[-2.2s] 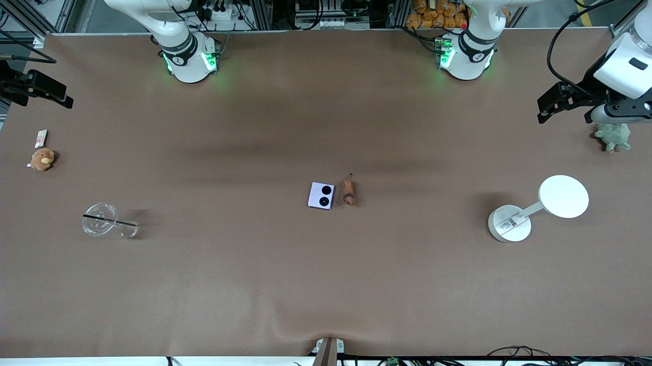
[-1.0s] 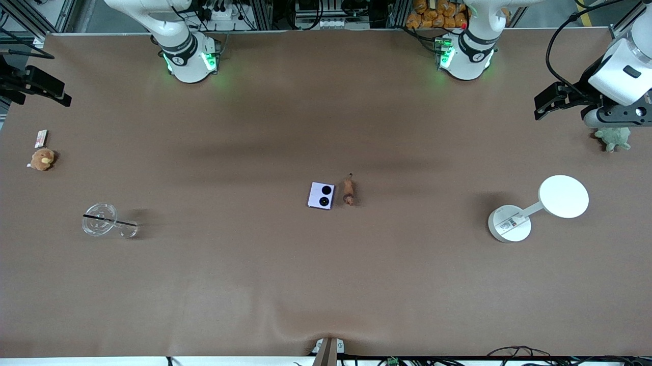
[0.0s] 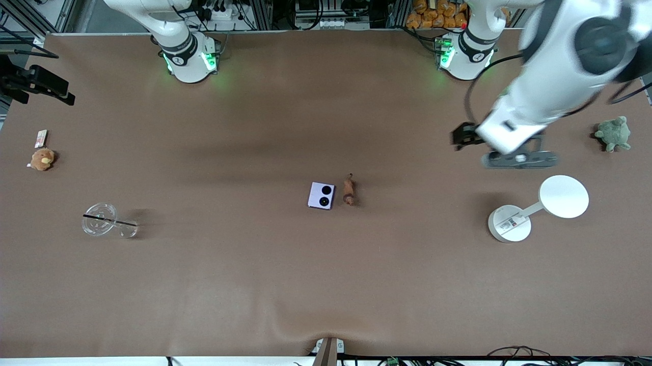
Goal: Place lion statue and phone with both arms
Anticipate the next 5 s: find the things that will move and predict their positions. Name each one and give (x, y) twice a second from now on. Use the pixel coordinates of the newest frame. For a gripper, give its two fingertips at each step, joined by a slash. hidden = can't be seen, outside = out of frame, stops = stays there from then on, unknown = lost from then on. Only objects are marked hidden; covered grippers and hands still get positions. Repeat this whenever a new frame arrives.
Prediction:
brown lion statue: (348, 191) (348, 191) hidden hidden hidden hidden hidden (460, 214) (482, 219) (486, 222) (484, 223)
robot's left gripper: (459, 148)/(497, 148) (381, 173)/(414, 169) (344, 199)/(372, 194) (335, 202)/(362, 198) (341, 201)/(356, 199) (353, 214)/(364, 213) (415, 229)/(428, 227) (458, 234)/(470, 232) (478, 234)/(490, 233) (468, 232)/(479, 232) (475, 234)/(486, 234)
robot's right gripper: (30, 100)/(73, 101) (31, 98)/(74, 100) (33, 98)/(74, 99) (30, 98)/(72, 100) (8, 93)/(51, 97) (9, 92)/(52, 97) (50, 134)/(88, 136) (167, 191)/(198, 185) (236, 212)/(264, 208) (286, 201)/(314, 201) (302, 201)/(328, 203)

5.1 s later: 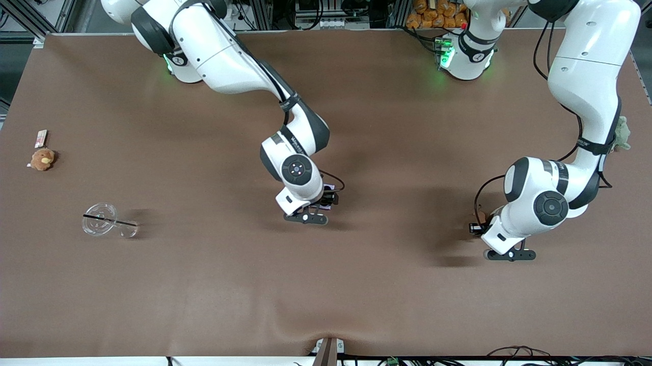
lavender flip phone: (321, 195) (321, 195) (321, 197) (316, 202) (243, 228) (167, 227) stops
robot's left gripper: (475, 234)/(486, 234) (474, 234)/(491, 233) (473, 237)/(503, 237) (502, 220)/(541, 219) (537, 193)/(578, 189) (563, 135)/(609, 131) (571, 119)/(615, 115) (567, 120)/(611, 115) (565, 120)/(609, 115) (564, 120)/(608, 116) (557, 120)/(601, 117)
robot's right gripper: (303, 200)/(329, 202) (306, 198)/(332, 200) (309, 198)/(335, 201) (306, 205)/(329, 208) (230, 232)/(255, 236) (154, 233)/(178, 233) (146, 230)/(169, 230) (150, 228)/(173, 228) (147, 228)/(174, 228) (132, 237)/(161, 236) (76, 198)/(113, 197)

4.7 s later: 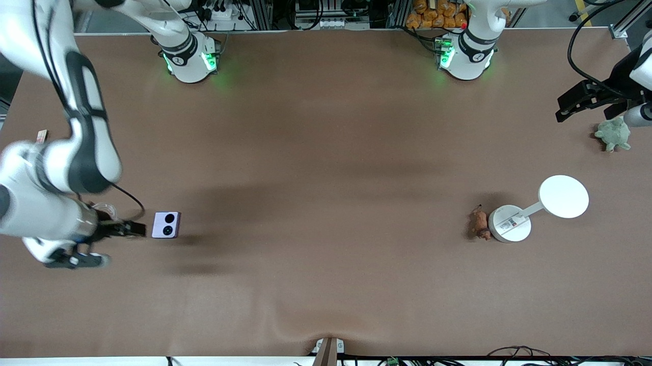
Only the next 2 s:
robot's right gripper: (109, 232)/(142, 232) (51, 165)/(92, 165) (17, 109)/(59, 112) (20, 108)/(61, 112) (26, 108)/(67, 111)

